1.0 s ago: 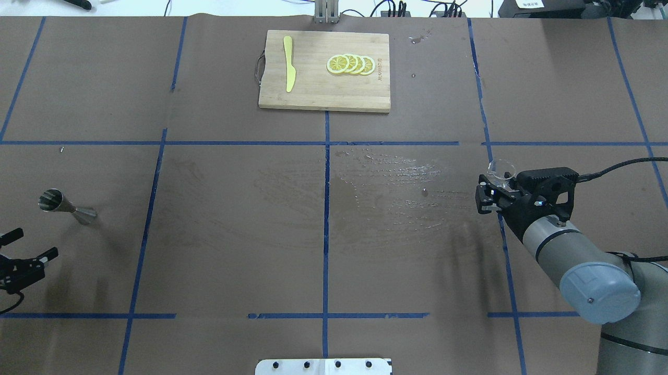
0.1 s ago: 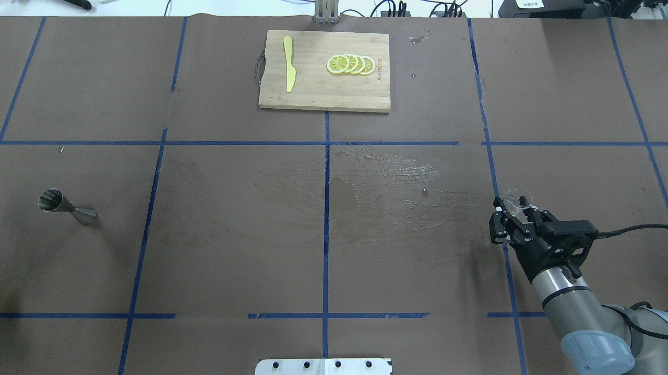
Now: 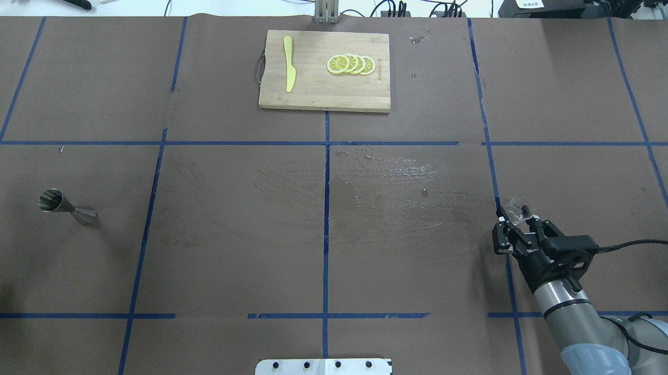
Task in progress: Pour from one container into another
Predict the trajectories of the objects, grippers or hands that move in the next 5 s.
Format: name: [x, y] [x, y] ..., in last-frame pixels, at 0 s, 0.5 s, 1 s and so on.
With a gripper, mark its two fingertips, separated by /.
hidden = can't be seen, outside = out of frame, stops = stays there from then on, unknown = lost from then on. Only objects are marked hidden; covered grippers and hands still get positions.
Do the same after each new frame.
robot's right gripper: [500, 207]/[521, 206] [503, 219]/[523, 217] [504, 221]/[525, 219] [505, 223]/[528, 221] [500, 226]/[536, 223] [520, 235]/[558, 231] [549, 254]/[587, 246] [591, 227]/[628, 218] [654, 172]/outside outside outside

